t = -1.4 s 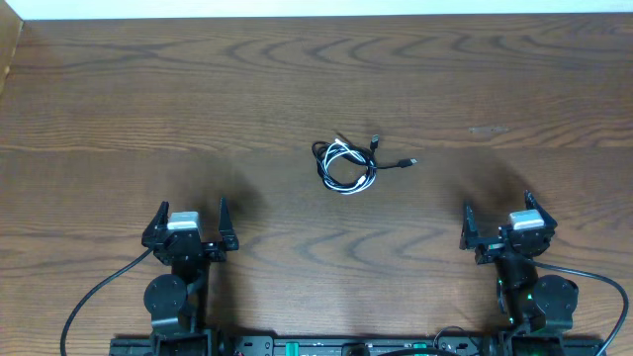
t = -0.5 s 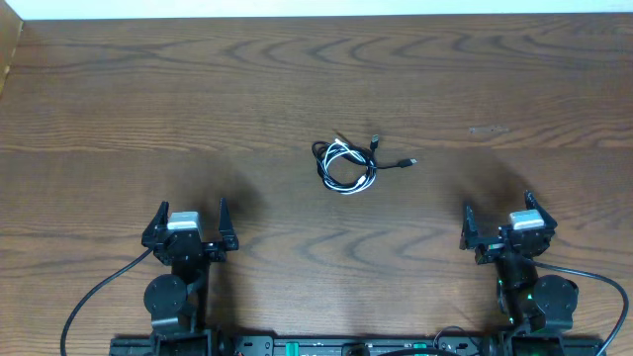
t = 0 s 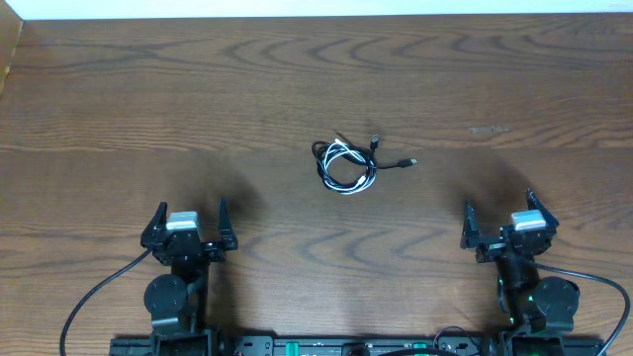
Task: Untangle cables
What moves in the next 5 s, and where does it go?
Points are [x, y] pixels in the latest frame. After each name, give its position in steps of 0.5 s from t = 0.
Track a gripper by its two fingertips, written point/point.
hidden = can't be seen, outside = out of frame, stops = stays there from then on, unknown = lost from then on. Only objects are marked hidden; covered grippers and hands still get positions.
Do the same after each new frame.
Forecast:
black cable: [351, 163] [351, 163] [351, 163] [351, 163] [351, 163] [351, 163] [351, 163] [351, 163] [350, 166] [355, 147] [343, 128]
white cable: [347, 167] [347, 167] [347, 167] [347, 167] [347, 167] [347, 167] [347, 167] [347, 167] [346, 168] [353, 150] [348, 133]
robot's left gripper: [168, 204]/[221, 201] [172, 203]/[224, 202] [175, 149]/[230, 153] [236, 115]/[285, 125] [285, 121]/[329, 131] [302, 144]/[336, 147] [301, 147]/[322, 146] [310, 147]/[324, 146] [318, 151]/[319, 151] [337, 121]/[339, 121] [339, 107]/[341, 108]
robot's right gripper: [467, 201]/[523, 192] [464, 199]/[520, 188] [474, 195]/[532, 183] [485, 149]/[542, 132] [479, 76]/[519, 65] [472, 86]/[505, 79] [474, 89]/[505, 86] [475, 90]/[505, 87] [475, 91]/[504, 89] [440, 97]/[469, 91] [400, 92]/[422, 85]

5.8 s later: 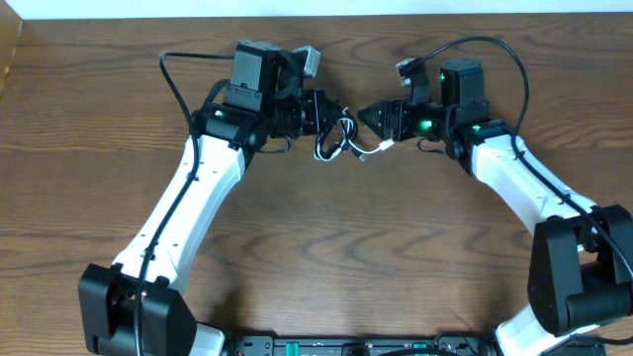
black cable: [338, 134] [340, 137] [340, 137] [343, 134] [358, 133] [371, 141] [385, 148] [396, 150] [392, 149] [384, 150] [379, 152]
white cable: [345, 139] [342, 142] [338, 142] [340, 139] [355, 135] [372, 144] [390, 153] [406, 158] [400, 159] [388, 159] [382, 161]
robot's left gripper: [339, 110]/[340, 110] [340, 111]/[342, 111] [343, 112]/[344, 112] [343, 113]/[344, 112] [337, 95]/[338, 94] [319, 83]/[320, 82] [289, 117]/[290, 116] [236, 133]/[238, 132] [301, 105]/[310, 104] [338, 108]/[350, 110] [350, 128]/[365, 133]
robot's right gripper: [359, 115]/[376, 111] [351, 124]/[368, 118] [349, 122]/[369, 119] [335, 129]/[353, 129] [373, 132]/[384, 135] [410, 143]/[421, 148] [421, 161]/[433, 165] [447, 161]/[461, 165] [425, 157]/[435, 158] [412, 158]/[412, 158] [410, 157]/[412, 157]

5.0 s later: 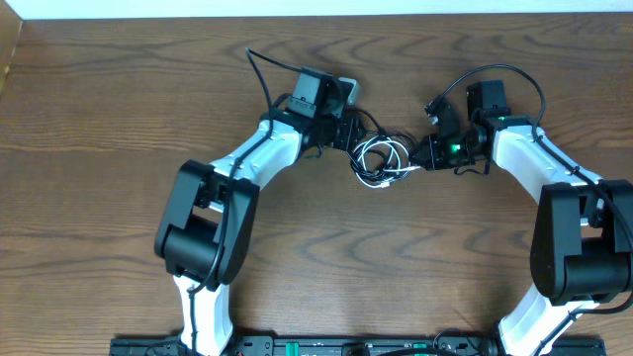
black cable: [379, 152] [378, 153] [377, 154] [364, 145] [347, 133] [351, 131] [354, 128] [357, 125] [375, 132] [388, 138] [382, 137]
white cable: [382, 161] [380, 161] [379, 160] [365, 154] [346, 152] [345, 147] [351, 141] [357, 134] [373, 139] [385, 142] [382, 139]
robot's left gripper: [350, 128]/[365, 133] [341, 133]/[358, 139] [348, 140]/[349, 140] [350, 111]/[352, 111] [352, 101]/[354, 101] [351, 94]/[353, 95] [338, 81]/[340, 81] [298, 88]/[300, 88] [241, 107]/[243, 106] [248, 118]/[260, 115] [320, 116]/[331, 116]
robot's right gripper: [410, 157]/[412, 157] [410, 158]/[414, 158] [410, 158]/[415, 158] [395, 134]/[405, 133] [366, 129]/[378, 128] [341, 131]/[358, 131] [344, 138]/[360, 141] [356, 146]/[356, 146] [382, 155]/[382, 155] [385, 152]/[385, 152] [378, 152]/[379, 152]

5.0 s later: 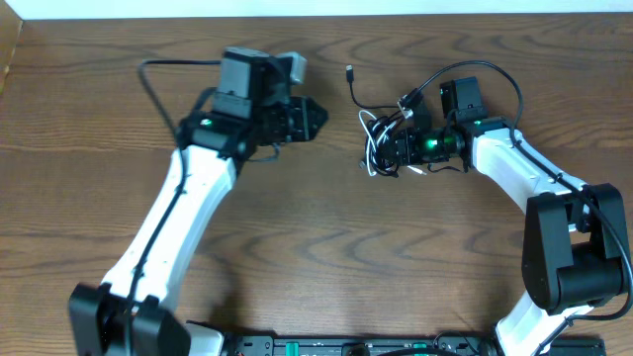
black cable: [382, 137] [382, 137] [381, 139] [392, 140] [396, 138] [391, 148] [388, 151] [379, 145] [370, 139] [361, 135] [356, 139]
white cable: [382, 139] [382, 141] [377, 149] [386, 138] [386, 127] [381, 143] [372, 151] [367, 146] [363, 141] [357, 137] [350, 136]
robot's left gripper: [320, 116]/[331, 116] [367, 115]/[376, 115] [380, 128]/[388, 128] [370, 109]/[371, 110] [355, 75]/[356, 76] [333, 71]/[334, 72] [333, 108]/[347, 106] [333, 137]/[349, 133] [344, 141]/[346, 141] [352, 104]/[354, 104] [360, 102]/[361, 102]
robot's right gripper: [378, 152]/[379, 152] [377, 152]/[379, 152] [378, 151]/[379, 151] [395, 153]/[397, 153] [395, 151]/[399, 151] [396, 153]/[420, 153] [399, 149]/[428, 152] [399, 150]/[427, 154] [387, 147]/[412, 149] [356, 136]/[375, 139] [348, 132]/[365, 135]

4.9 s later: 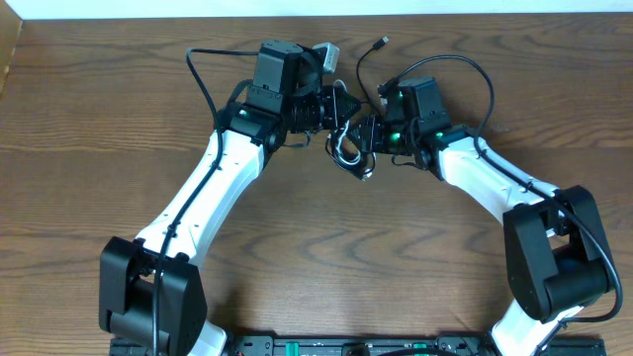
white cable: [349, 137] [352, 133] [351, 130] [344, 131] [341, 132] [348, 132] [348, 132] [348, 132] [334, 115] [319, 126] [297, 138]
robot's left gripper: [358, 103]/[360, 103] [364, 92]/[365, 92] [336, 63]/[337, 63] [250, 34]/[252, 34] [281, 83]/[286, 82] [327, 125]/[338, 124] [325, 143]/[339, 144] [330, 146]/[332, 146] [317, 86]/[319, 86] [297, 72]/[299, 72] [221, 129]/[223, 128]
robot's right gripper: [347, 132]/[365, 135] [346, 143]/[359, 147] [342, 146]/[353, 150] [342, 145]/[354, 150] [350, 141]/[364, 149] [352, 140]/[368, 148] [352, 140]/[368, 148] [353, 141]/[367, 147] [354, 140]/[368, 146] [355, 140]/[369, 146] [364, 136]/[376, 142]

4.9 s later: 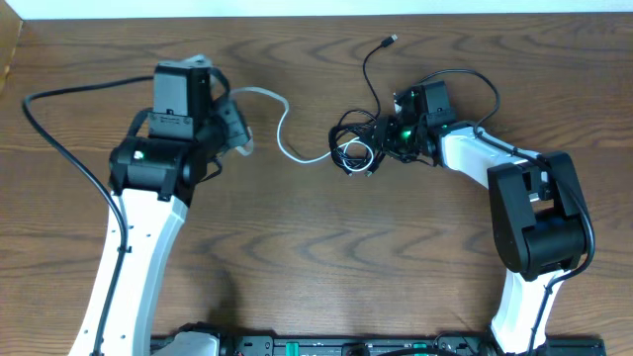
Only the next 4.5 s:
black cable: [357, 133] [361, 133] [363, 133] [363, 133] [363, 133] [365, 133] [370, 133] [374, 133] [372, 156] [367, 162]
white cable: [297, 135] [299, 146] [299, 150] [298, 150] [296, 150] [305, 148] [323, 145] [341, 142] [343, 140] [331, 112]
robot's left gripper: [224, 120]/[226, 119] [240, 163]/[251, 159] [266, 147]/[286, 142] [337, 134]/[357, 139] [365, 153]/[382, 163] [367, 151]/[372, 153] [373, 115]/[374, 116] [370, 103]/[372, 103] [370, 101]/[372, 101] [344, 33]/[346, 34]
robot's right gripper: [363, 138]/[375, 144] [365, 134]/[378, 140] [377, 126]/[391, 132] [413, 117]/[429, 126] [420, 120]/[436, 131] [419, 122]/[436, 132] [411, 121]/[427, 130] [391, 120]/[407, 127] [390, 121]/[406, 127] [383, 122]/[400, 128]

